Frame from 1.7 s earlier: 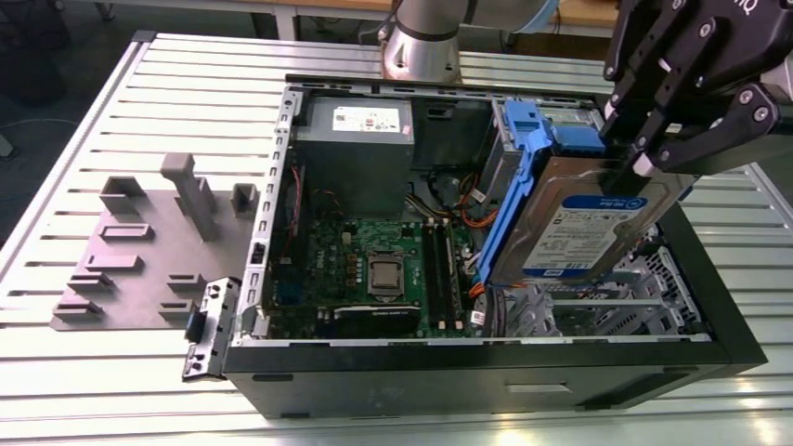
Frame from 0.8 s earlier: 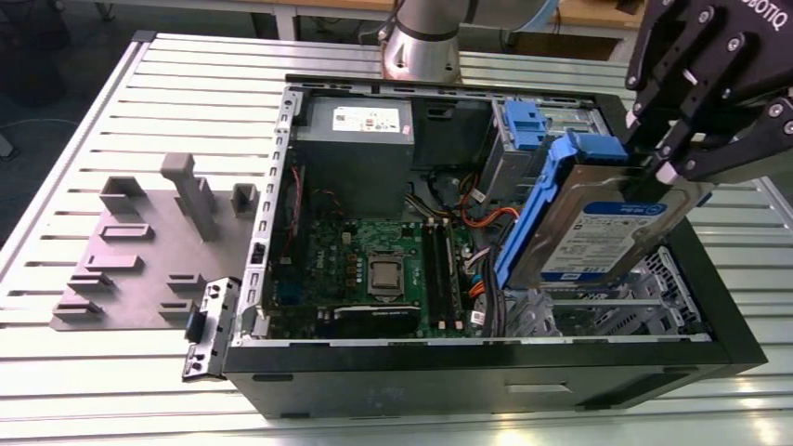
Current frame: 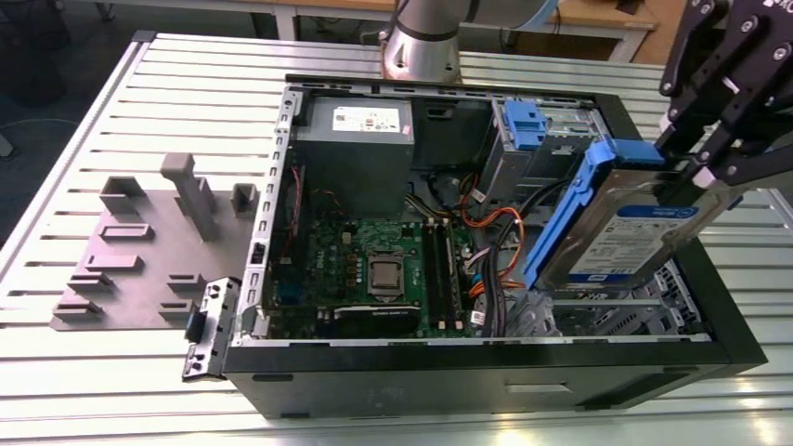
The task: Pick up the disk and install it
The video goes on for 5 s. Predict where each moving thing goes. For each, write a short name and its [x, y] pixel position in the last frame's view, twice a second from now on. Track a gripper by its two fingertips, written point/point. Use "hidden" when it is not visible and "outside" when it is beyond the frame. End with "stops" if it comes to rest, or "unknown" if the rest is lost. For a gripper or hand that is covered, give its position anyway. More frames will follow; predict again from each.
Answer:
hard disk in blue caddy: [631, 219] [649, 222] [660, 224] [662, 225] [661, 226] [659, 227] [658, 227] [656, 228] [655, 229] [653, 230] [649, 233]
gripper: [659, 169]/[676, 196] [679, 171]/[697, 198] [690, 174]/[709, 200] [690, 176]/[708, 202] [688, 178]/[706, 204] [688, 178]/[706, 204] [687, 178]/[705, 204] [685, 177]/[702, 203] [683, 179]/[700, 205] [683, 179]/[699, 205] [678, 186]/[695, 211]

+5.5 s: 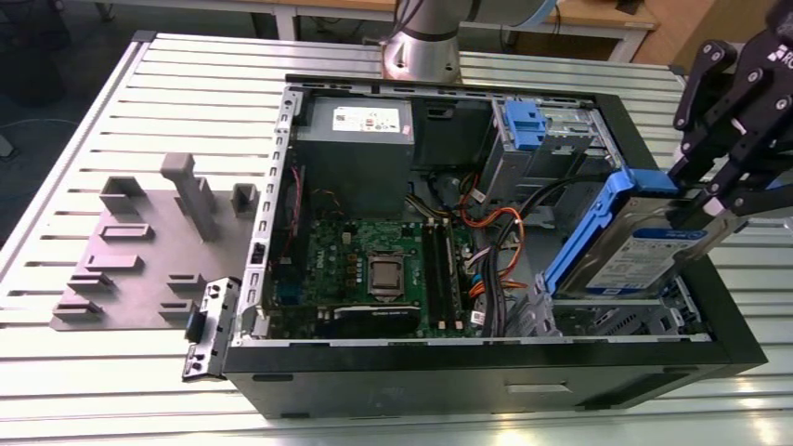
hard disk in blue caddy: [642, 239] [637, 244] [633, 247] [631, 249] [628, 252] [625, 255] [619, 260] [614, 265] [609, 269] [603, 274] [600, 277]
gripper: [672, 195]/[687, 220] [665, 203]/[680, 228] [663, 204]/[678, 229] [662, 203]/[677, 228] [659, 207]/[673, 232] [653, 214]/[666, 239] [647, 221]/[660, 246] [641, 228]/[653, 252] [635, 234]/[647, 259] [630, 241]/[642, 265] [625, 247]/[636, 271]

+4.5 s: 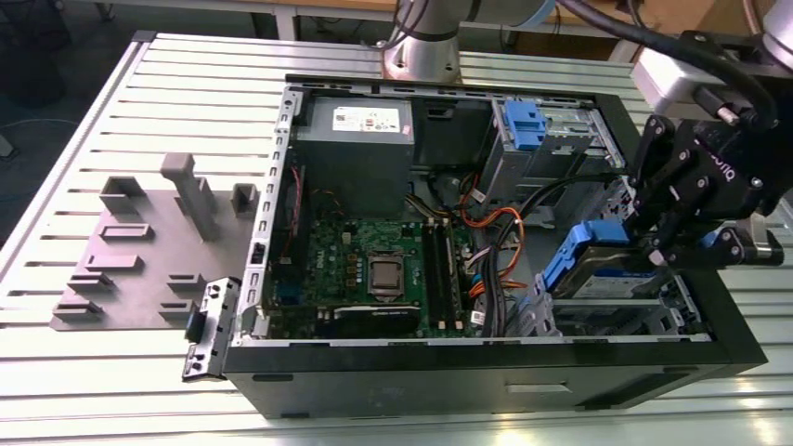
hard disk in blue caddy: [603, 274] [600, 277] [598, 280] [597, 281] [580, 306] stops

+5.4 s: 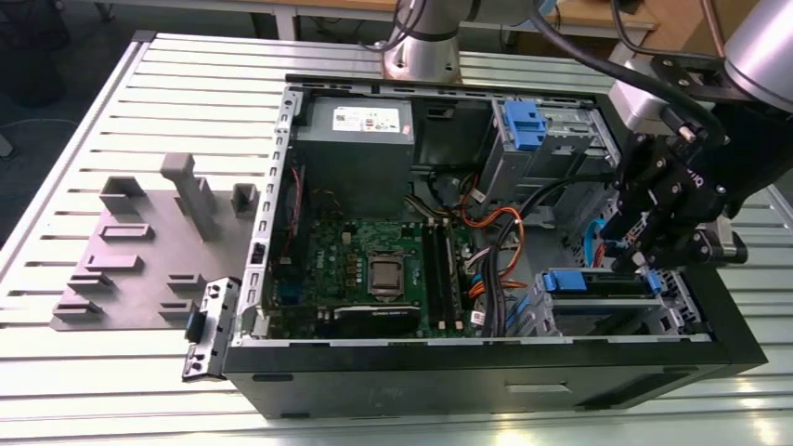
gripper: [615, 238]/[628, 267] [612, 240]/[624, 269] [612, 241]/[624, 269] [614, 248]/[621, 262] [616, 252]/[619, 258] [617, 253]/[619, 258] [616, 253]/[619, 258] [617, 256]/[619, 261] stops

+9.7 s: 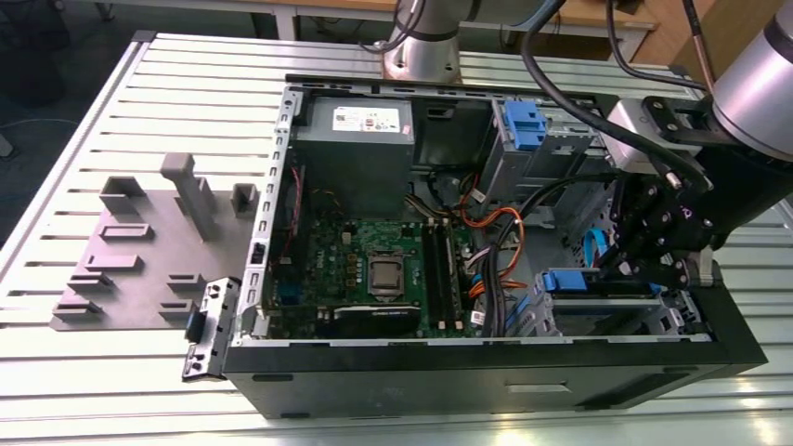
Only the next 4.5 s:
gripper: [613, 269]/[616, 274] [612, 266]/[617, 278] [611, 263]/[618, 281] [614, 259]/[622, 277] [617, 256]/[624, 275] [623, 256]/[631, 275] [631, 256]/[639, 275] [635, 256]/[643, 275] stops

